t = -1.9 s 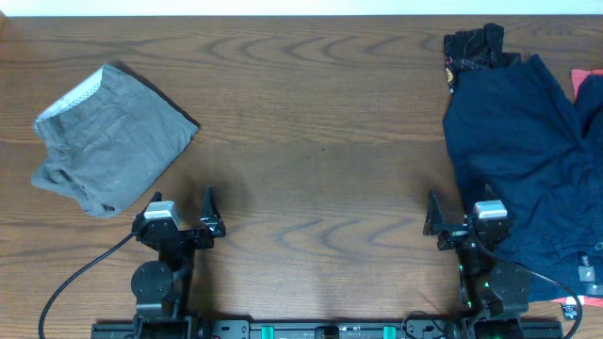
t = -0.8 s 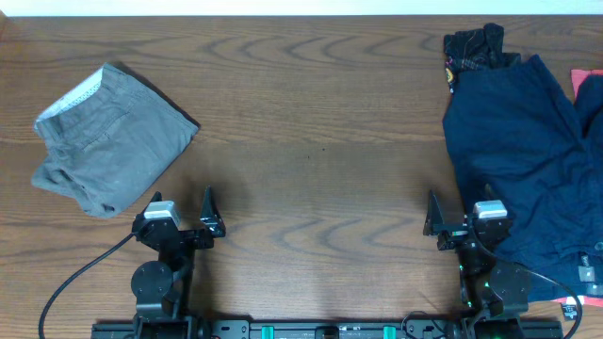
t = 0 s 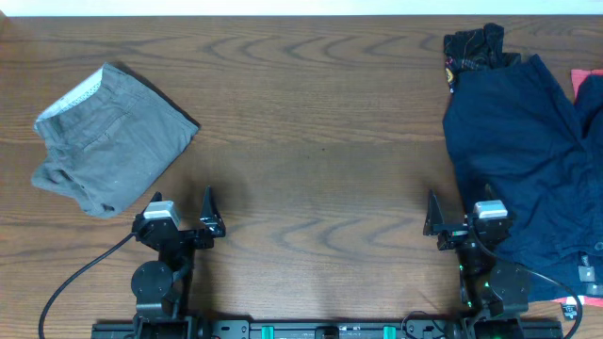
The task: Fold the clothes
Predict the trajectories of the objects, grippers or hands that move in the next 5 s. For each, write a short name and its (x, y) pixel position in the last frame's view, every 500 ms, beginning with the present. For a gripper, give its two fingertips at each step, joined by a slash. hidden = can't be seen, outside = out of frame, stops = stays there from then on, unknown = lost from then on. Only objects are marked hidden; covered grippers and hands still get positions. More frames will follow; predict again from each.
navy blue shorts: (529, 177) (529, 177) (529, 177) (529, 177) (531, 177) (528, 162) (514, 158) (492, 158) (492, 158) (492, 158) (481, 154)
black patterned garment: (484, 87) (484, 87) (484, 87) (484, 87) (484, 87) (481, 77) (476, 75) stops
dark blue garment: (565, 188) (565, 188) (565, 188) (565, 188) (565, 188) (551, 179) (523, 174) stops
red garment: (575, 188) (575, 188) (575, 188) (575, 188) (575, 188) (558, 179) (535, 173) stops
robot's left gripper: (161, 194)/(208, 189) (161, 199)/(209, 191) (166, 196)/(213, 185) (174, 200)/(220, 189) stops
robot's right gripper: (431, 191)/(483, 186) (440, 178)/(494, 175) (433, 155)/(483, 151) (449, 156)/(486, 156) (470, 156)/(470, 156) (516, 72)/(516, 72) (529, 35)/(529, 35) (475, 64)/(486, 64) (397, 155)/(416, 153) (396, 178)/(415, 176) (400, 180)/(413, 179)

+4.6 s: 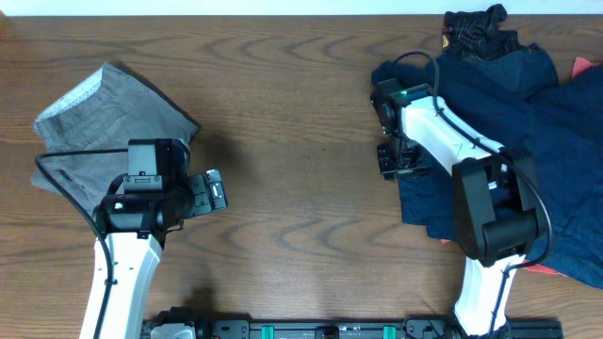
navy blue shorts: (492, 158) (478, 153) (464, 147) (448, 143) (426, 145) (403, 146) (403, 146) (351, 158) (264, 132) stops
robot's left gripper: (174, 199)/(220, 188) (174, 199)/(220, 188) (174, 199)/(220, 188) (174, 199)/(220, 188) (184, 196)/(228, 186) (244, 178)/(283, 175) (295, 188)/(312, 189) (232, 179)/(233, 179) (136, 137)/(174, 125) (238, 152)/(268, 150) (267, 194)/(294, 195)
robot's right gripper: (397, 179)/(414, 177) (407, 185)/(408, 184) (425, 103)/(425, 103) (331, 112)/(331, 112) (300, 134)/(317, 126) (404, 112)/(445, 110) (432, 112)/(472, 114) (437, 111)/(477, 113) (458, 105)/(470, 106) (446, 111)/(446, 111) (433, 102)/(433, 102)

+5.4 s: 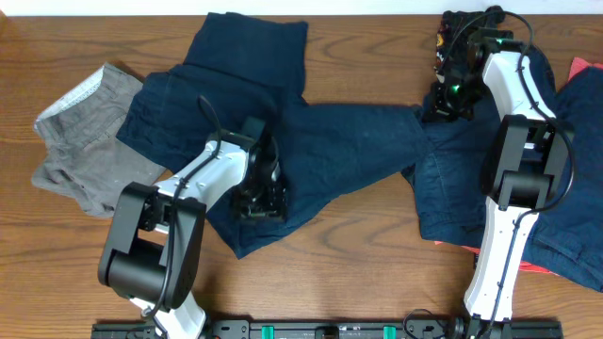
navy blue shorts: (262, 134) (261, 150) (259, 166) (259, 165) (259, 164) (259, 164) (258, 164) (260, 165) (271, 166) (278, 164) (283, 160)
black patterned garment: (473, 75) (505, 101) (537, 127) stops
dark blue garment: (516, 174) (542, 192) (567, 209) stops
red garment: (532, 173) (554, 193) (577, 212) stops
robot's left gripper: (255, 227)/(283, 227) (225, 263)/(256, 262) (205, 256)/(237, 252) (188, 230)/(230, 214) (183, 262)/(221, 228) (194, 282)/(221, 244) (201, 289)/(223, 249) (204, 281)/(224, 241) (206, 283)/(224, 243) (226, 311)/(243, 268) (230, 286)/(231, 282)
robot's right gripper: (429, 122)/(429, 122) (534, 164)/(534, 164) (583, 170)/(587, 172) (521, 109)/(530, 114) (479, 141)/(490, 148) (387, 218)/(408, 232) (383, 237)/(401, 252) (395, 238)/(395, 238) (423, 227)/(423, 227) stops

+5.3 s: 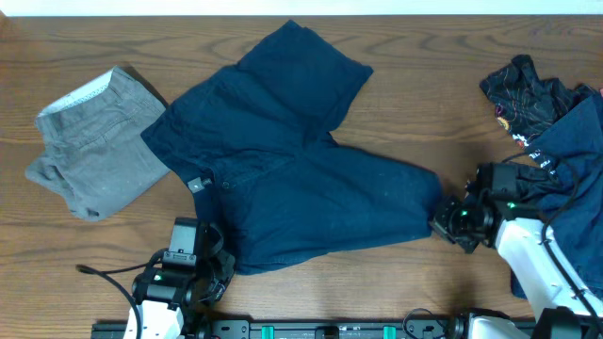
navy blue shorts: (286, 158) (307, 158) (339, 169) (371, 178) (377, 181) (384, 178) (391, 168) (382, 149) stops
robot's left gripper: (231, 268)/(231, 267) (235, 229)/(236, 229) (235, 243)/(236, 243) (218, 202)/(219, 201) (263, 207)/(279, 200) (288, 223)/(297, 221) (306, 184)/(312, 184) (276, 137)/(281, 135) (284, 172)/(304, 167) (284, 182)/(305, 179) (297, 192)/(311, 192)
robot's right gripper: (432, 224)/(432, 224) (478, 202)/(478, 202) (519, 197)/(519, 197) (519, 140)/(519, 140) (517, 147)/(517, 147) (520, 153)/(520, 153) (515, 165)/(515, 165) (487, 171)/(487, 171) stops

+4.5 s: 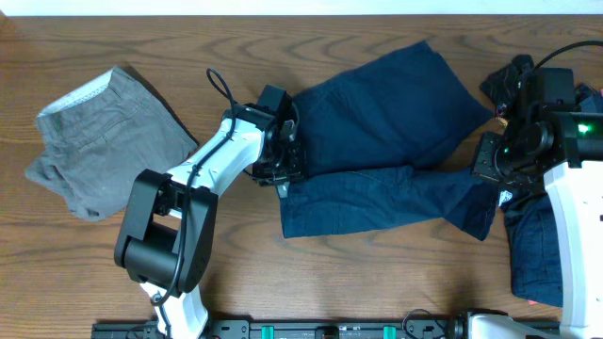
navy blue shorts: (383, 149) (384, 149) (380, 144) (369, 131) (359, 119) (353, 113) (353, 113) (350, 118) (339, 141) (332, 166) (334, 166)
robot's left gripper: (284, 182)/(305, 179) (297, 192)/(311, 192) (286, 192)/(287, 192) (267, 138)/(268, 138) (258, 95)/(260, 94) (244, 81)/(262, 73) (263, 88)/(283, 80) (267, 127)/(288, 122) (253, 177)/(275, 172) (228, 181)/(260, 175) (211, 200)/(241, 188)
robot's right gripper: (484, 171)/(485, 171) (484, 172)/(485, 172) (493, 164)/(493, 164) (492, 98)/(492, 98) (472, 72)/(472, 72) (451, 60)/(469, 64) (441, 64)/(460, 66) (417, 112)/(437, 113) (425, 168)/(435, 169) (434, 181)/(441, 182) (404, 163)/(421, 163)

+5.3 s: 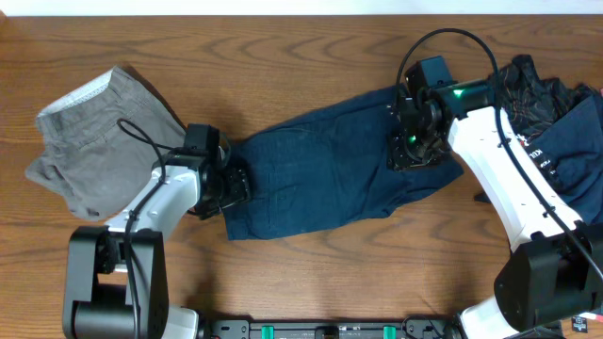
navy blue shorts: (335, 166) (334, 171) (311, 171) (297, 192) (298, 191) (309, 192) (319, 195) (320, 197) (321, 200) (329, 193) (336, 187)
robot's left gripper: (222, 207)/(249, 196) (235, 218)/(236, 218) (230, 182)/(231, 182) (234, 161)/(235, 161) (235, 158)/(236, 158) (275, 154)/(276, 153) (342, 163)/(351, 163) (288, 126)/(304, 125) (272, 162)/(288, 161) (256, 212)/(273, 210) (270, 167)/(300, 163)
robot's right gripper: (389, 165)/(405, 163) (375, 163)/(385, 161) (314, 201)/(320, 198) (256, 232)/(264, 225) (321, 180)/(333, 175) (358, 198)/(369, 195) (362, 209)/(376, 207) (394, 152)/(415, 151) (337, 211)/(353, 207) (354, 228)/(371, 227) (369, 161)/(398, 159)

